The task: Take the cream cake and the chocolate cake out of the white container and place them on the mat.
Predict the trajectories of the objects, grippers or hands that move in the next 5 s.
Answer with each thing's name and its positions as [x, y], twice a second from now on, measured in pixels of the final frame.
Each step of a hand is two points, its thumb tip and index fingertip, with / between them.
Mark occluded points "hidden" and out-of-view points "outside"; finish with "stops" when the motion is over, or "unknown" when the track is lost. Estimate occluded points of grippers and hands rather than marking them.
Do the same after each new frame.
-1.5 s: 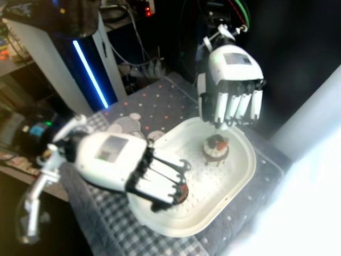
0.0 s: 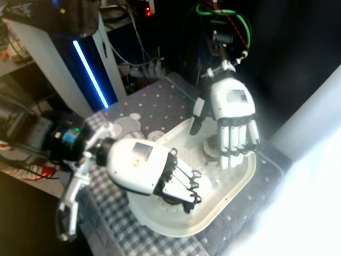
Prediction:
cream cake with fruit topping: [216, 150] [215, 149] [214, 146] [213, 139] [208, 124] [186, 110] [165, 96] [155, 97] [148, 101] stops
chocolate cake with red topping: [175, 191] [175, 191] hidden [168, 186] [163, 167] [145, 152] [127, 137] [124, 130] [124, 125] stops
left robot hand: [169, 164]/[196, 180] [172, 172]/[189, 185] [172, 179]/[185, 189] [168, 172]/[183, 179] [158, 152]/[174, 153] [139, 138]/[154, 141] [121, 124]/[134, 128] [114, 116]/[130, 124] [109, 109]/[132, 122] [108, 111]/[129, 124] [88, 122]/[110, 125]
right robot hand: [192, 134]/[224, 167] [194, 138]/[222, 165] [199, 143]/[222, 160] [198, 138]/[223, 151] [193, 122]/[218, 130] [173, 107]/[192, 116] [154, 92]/[166, 102] [145, 89]/[159, 107] [139, 88]/[156, 117] [141, 88]/[160, 116] [174, 86]/[178, 89]

